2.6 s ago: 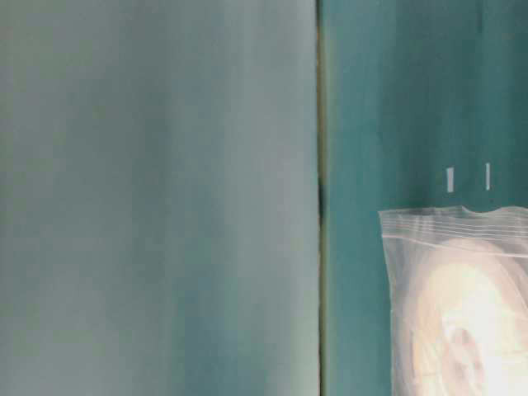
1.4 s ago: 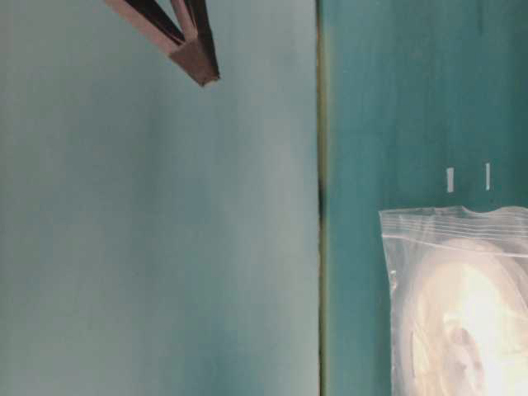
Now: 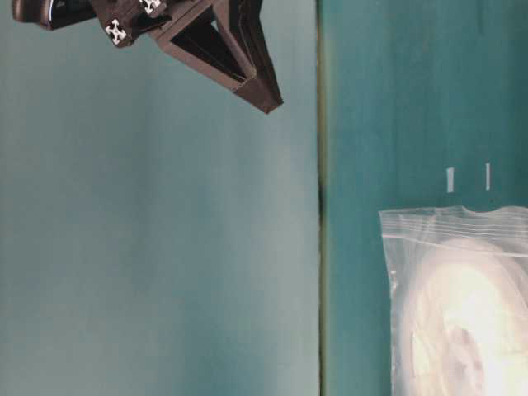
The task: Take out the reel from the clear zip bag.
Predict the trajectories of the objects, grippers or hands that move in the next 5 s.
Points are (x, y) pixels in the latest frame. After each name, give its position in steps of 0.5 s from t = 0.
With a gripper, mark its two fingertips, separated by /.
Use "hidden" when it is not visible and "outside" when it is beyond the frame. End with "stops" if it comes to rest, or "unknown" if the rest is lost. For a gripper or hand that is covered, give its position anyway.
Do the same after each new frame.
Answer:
white plastic component reel: (469, 355) (469, 355) (469, 352) (469, 344) (468, 337) (467, 330) (467, 327) (467, 328) (468, 329) (468, 332) (468, 343)
black robot gripper: (272, 110)/(279, 104) (273, 110)/(280, 104) (273, 110)/(280, 104) (291, 97)/(298, 91) (353, 129)/(358, 111) (416, 162)/(419, 131) (447, 196)/(450, 161) (455, 230)/(460, 196) (450, 243)/(463, 205) (441, 247)/(464, 207) (440, 265)/(464, 224)

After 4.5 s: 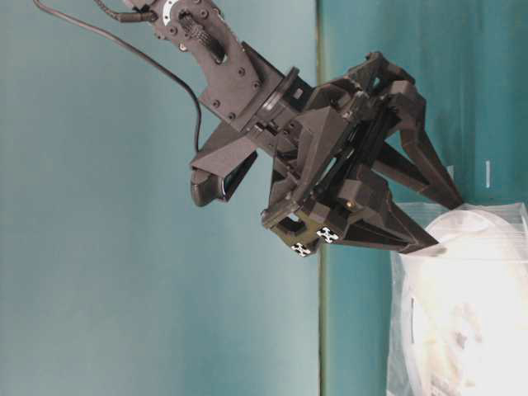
white plastic component reel: (468, 332) (468, 343) (468, 355) (469, 362) (469, 364) (471, 368) (473, 343) (474, 312) (475, 266) (475, 220) (474, 173)
clear zip bag: (462, 305) (462, 311) (462, 317) (462, 321) (462, 322) (464, 324) (464, 319) (463, 313) stops
black robot gripper: (441, 247)/(464, 207) (440, 265)/(464, 224) (439, 283)/(464, 240) (439, 293)/(463, 251) (440, 292)/(462, 253) (454, 277)/(466, 256) (457, 246)/(464, 230) (456, 212)/(460, 197) (455, 160)/(459, 145) (454, 111)/(457, 98) (450, 74)/(452, 62)

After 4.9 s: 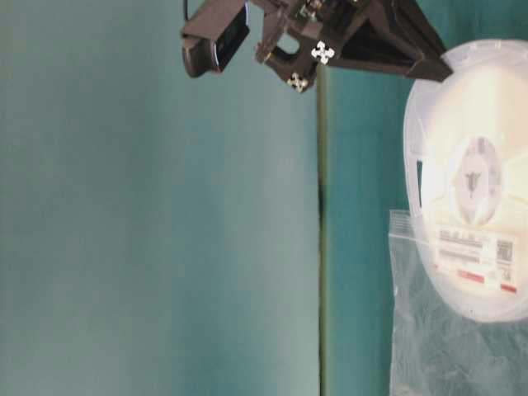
white plastic component reel: (474, 181) (472, 145) (470, 109) (469, 82) (468, 65) stops
black robot gripper: (450, 74)/(452, 62) outside outside outside outside outside outside outside outside (347, 26)/(358, 0) (306, 49)/(316, 27)

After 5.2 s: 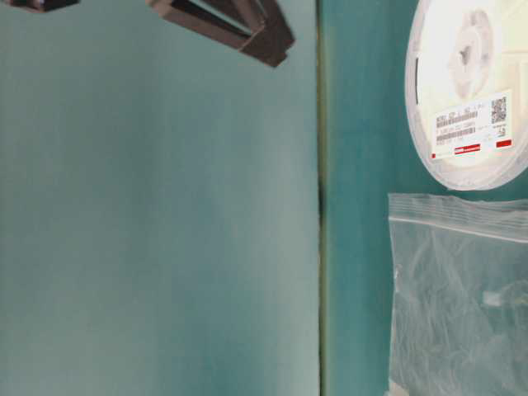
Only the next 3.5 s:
black robot gripper: (280, 62)/(291, 44) (186, 55)/(197, 51) (120, 7)/(130, 6) outside outside outside outside outside

